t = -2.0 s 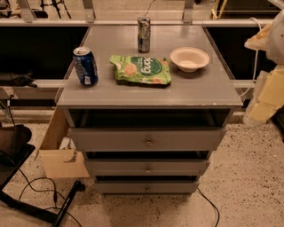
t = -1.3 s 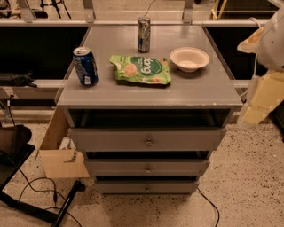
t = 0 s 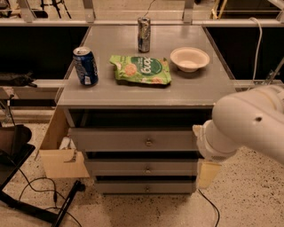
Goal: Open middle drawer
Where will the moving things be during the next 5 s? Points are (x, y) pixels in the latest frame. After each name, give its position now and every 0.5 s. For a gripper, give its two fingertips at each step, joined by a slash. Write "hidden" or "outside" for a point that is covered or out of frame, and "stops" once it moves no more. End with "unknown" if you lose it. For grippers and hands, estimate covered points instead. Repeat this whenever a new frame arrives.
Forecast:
robot gripper: (194, 128)/(201, 187) (189, 144)/(196, 200) (183, 154)/(190, 206) (176, 160)/(184, 209) (174, 162)/(181, 207) (176, 159)/(178, 201) (175, 157)/(175, 196) (174, 158)/(173, 184) (175, 160)/(175, 175) (176, 162)/(176, 175) (176, 165)/(175, 176)

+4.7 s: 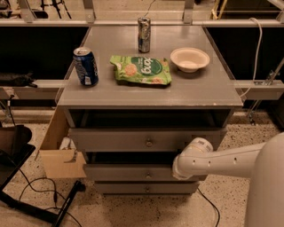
grey middle drawer: (147, 166) (147, 168) (147, 170) (147, 171) (147, 173) (147, 176) (147, 177) stops
robot gripper: (176, 163)/(176, 175) (176, 166)/(175, 177) (177, 170)/(175, 179) (177, 171)/(175, 180) (177, 176)/(175, 184) (177, 180)/(176, 191) (177, 183)/(177, 194) (177, 185)/(177, 196) (177, 185)/(177, 196) (178, 182)/(178, 201) (180, 172)/(181, 215)

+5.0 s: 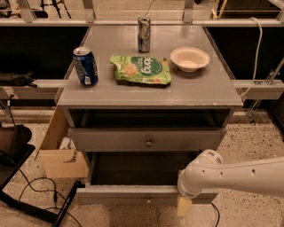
grey middle drawer: (147, 178) (147, 178) (147, 178) (148, 182) (148, 185) (148, 188) stops
robot gripper: (180, 172)/(181, 215) (179, 173)/(180, 216) (178, 182)/(181, 223) (180, 189)/(182, 216) (182, 195)/(182, 215) (183, 201)/(183, 216) stops

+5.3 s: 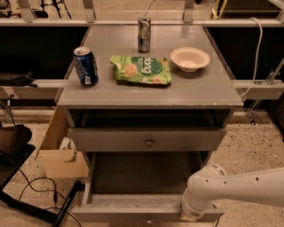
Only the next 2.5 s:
robot gripper: (184, 203)/(183, 218) (184, 203)/(183, 218) (184, 203)/(183, 218) (186, 198)/(188, 221) (189, 194)/(193, 224) (191, 191)/(196, 225)

